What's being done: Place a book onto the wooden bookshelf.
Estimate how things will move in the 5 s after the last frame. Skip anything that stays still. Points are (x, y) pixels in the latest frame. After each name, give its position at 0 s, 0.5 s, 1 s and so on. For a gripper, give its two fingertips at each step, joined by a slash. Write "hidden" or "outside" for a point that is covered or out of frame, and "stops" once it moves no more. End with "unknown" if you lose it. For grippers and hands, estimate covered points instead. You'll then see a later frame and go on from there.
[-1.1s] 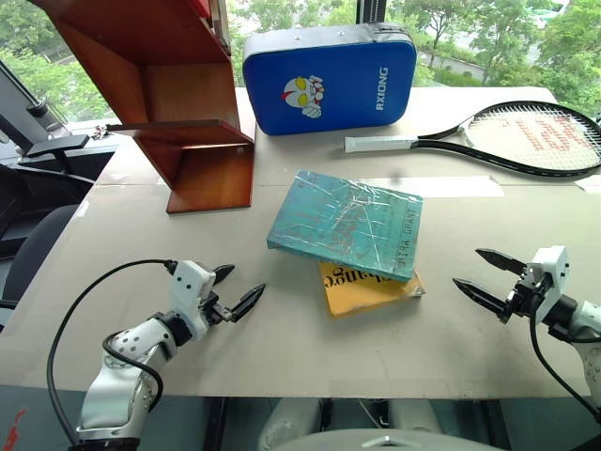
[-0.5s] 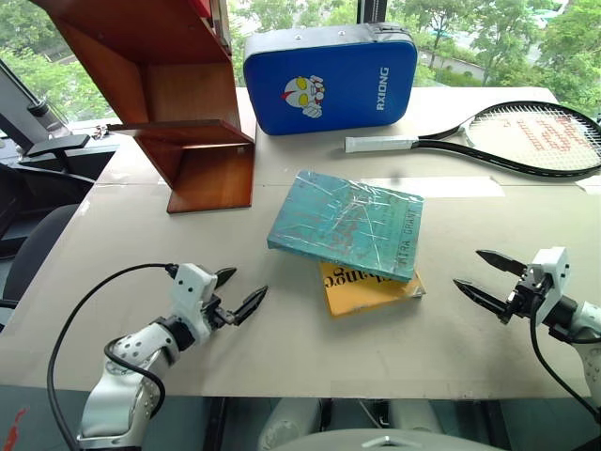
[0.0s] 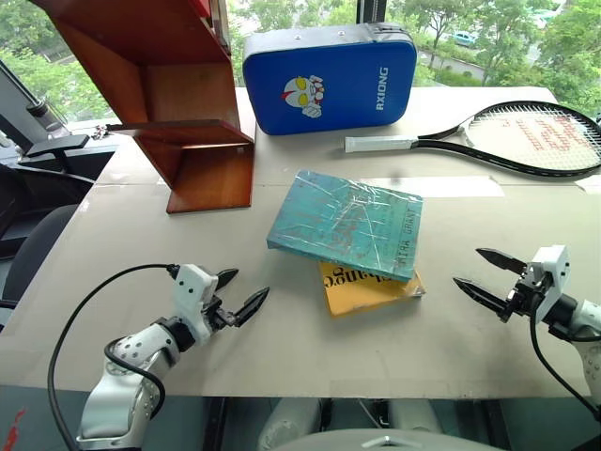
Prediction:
teal plastic-wrapped book: (348, 222) (343, 222) (330, 223) (316, 228) (305, 238) (308, 239) (317, 237) (318, 201) (311, 112) (260, 43) (179, 98)
left gripper: (239, 270)/(269, 288) (225, 217)/(245, 259) (205, 195)/(219, 244) (200, 208)/(213, 258) (202, 217)/(212, 267) (231, 236)/(236, 273) (283, 253)/(279, 271) (297, 224)/(289, 232) (275, 151)/(263, 149) (211, 82)/(202, 74) (154, 105)/(149, 92)
right gripper: (475, 249)/(453, 278) (460, 193)/(437, 216) (413, 171)/(402, 182) (388, 197)/(386, 202) (383, 231)/(385, 238) (406, 236)/(406, 255) (447, 229)/(443, 269) (464, 208)/(456, 256) (465, 166)/(452, 212) (461, 125)/(446, 167) (449, 108)/(433, 145)

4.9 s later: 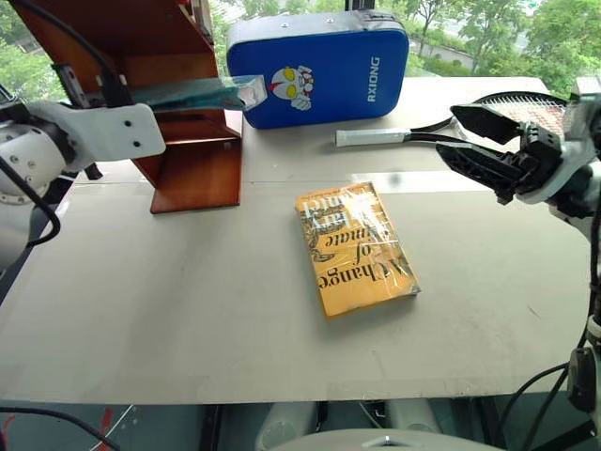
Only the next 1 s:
teal plastic-wrapped book: (180, 96) (173, 104) (173, 111)
left gripper: (155, 103)/(150, 90) (150, 112)/(146, 99) (143, 120)/(138, 103)
right gripper: (450, 108)/(436, 145) (444, 110)/(422, 145) (444, 118)/(421, 154)

